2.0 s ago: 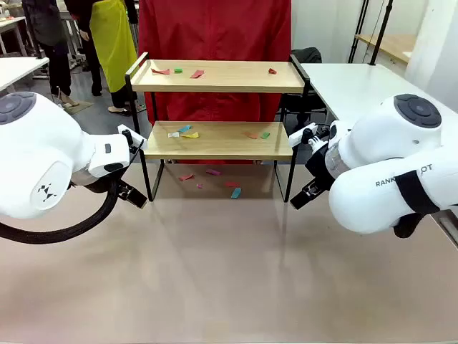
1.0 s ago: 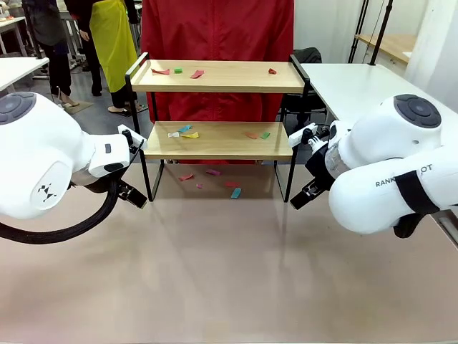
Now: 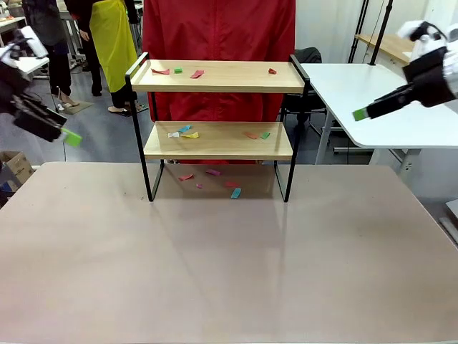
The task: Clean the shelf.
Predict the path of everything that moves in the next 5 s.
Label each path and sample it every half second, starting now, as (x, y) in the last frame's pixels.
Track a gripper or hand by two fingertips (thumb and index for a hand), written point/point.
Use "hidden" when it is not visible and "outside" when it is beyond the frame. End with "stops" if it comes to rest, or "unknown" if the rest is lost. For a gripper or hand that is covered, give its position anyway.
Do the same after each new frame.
robot's left gripper: (75, 143)/(65, 124) (49, 139)/(52, 120) (47, 140)/(49, 121) (44, 139)/(53, 123) (51, 139)/(57, 119) (48, 133)/(52, 112) (49, 135)/(54, 114) (48, 134)/(53, 113) stops
robot's right gripper: (378, 106)/(358, 116) (395, 118)/(386, 127) (394, 115)/(384, 124) (403, 119)/(399, 128) (397, 131)/(395, 140) (393, 130)/(389, 139) (391, 128)/(388, 137) (390, 123)/(386, 133) stops

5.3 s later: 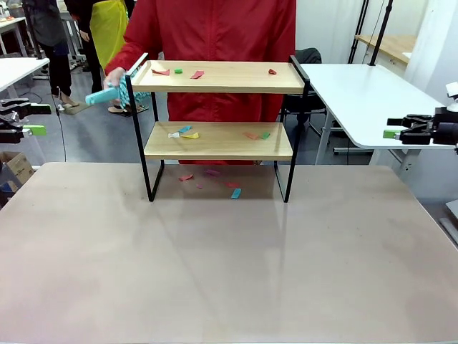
turquoise microfiber duster: (123, 92) (115, 81) (117, 85) (119, 90) (115, 87) (114, 84) stops
hand on the left: (115, 86)/(114, 102) (105, 78)/(108, 100) (106, 84)/(110, 106) (109, 89)/(112, 109) (104, 87)/(109, 108) (102, 86)/(107, 107) stops
robot's left gripper: (46, 131)/(51, 110) (46, 131)/(51, 110) (46, 131)/(51, 110) (46, 131)/(51, 110) (41, 123)/(46, 102) (13, 68)/(12, 52) (26, 50)/(9, 39) (55, 65)/(27, 55) (49, 60)/(21, 52) (78, 71)/(42, 62) (99, 101)/(64, 94)

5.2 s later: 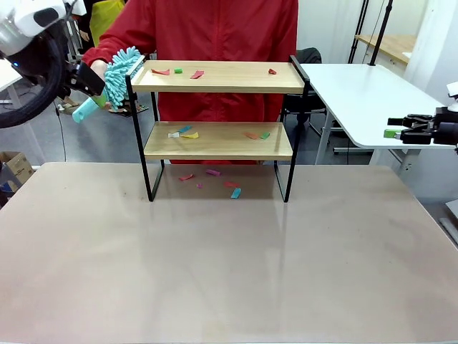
turquoise microfiber duster: (113, 82) (113, 83) (115, 83) (118, 83) (118, 84) (116, 88) (113, 91) (99, 87) (63, 83) (36, 113) (39, 178)
robot's left gripper: (103, 103)/(67, 95) (108, 115)/(74, 108) (100, 114)/(90, 112) (96, 112)/(93, 111) (93, 113)/(88, 112) (92, 114)/(87, 113) (92, 114)/(87, 113) (75, 108)/(70, 107) outside outside outside

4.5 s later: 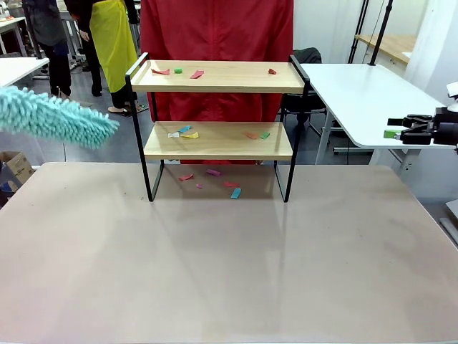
turquoise microfiber duster: (36, 113) (39, 178) (42, 199) (44, 209) (44, 211) (44, 211) (44, 211) (44, 211) (68, 211) (98, 210) (155, 192)
robot's left gripper: outside outside outside outside outside outside outside outside outside outside (54, 187)/(56, 184)

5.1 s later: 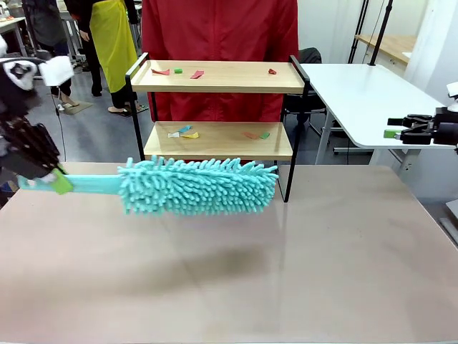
turquoise microfiber duster: (170, 186) (212, 196) (224, 201) (228, 205) (232, 209) (240, 209) (248, 209) (254, 201) (254, 193) (253, 190) (255, 189)
robot's left gripper: (69, 191)/(71, 188) (136, 216)/(134, 213) (148, 220)/(146, 217) (167, 223)/(163, 220) (186, 235)/(181, 233) (215, 238)/(210, 237) (220, 240)/(215, 240) (233, 230)/(228, 230) (246, 223)/(241, 224) (254, 218)/(250, 219) (256, 220)/(252, 221)

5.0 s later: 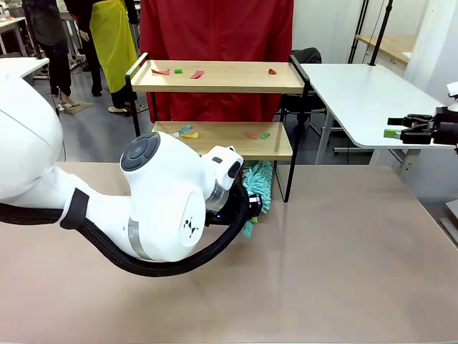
turquoise microfiber duster: (255, 189) (253, 191) (250, 191) (231, 192) (208, 189) (195, 188) (187, 187) (172, 185) (161, 183) (165, 180) (171, 178)
robot's left gripper: (256, 220)/(252, 221) (256, 222)/(251, 224) (249, 224)/(245, 225) (230, 224)/(225, 225) (200, 223)/(195, 224) (195, 221)/(191, 222) (184, 218)/(179, 218) (166, 219)/(161, 219) (153, 208)/(148, 209) (155, 210)/(149, 210) (170, 204)/(165, 204)

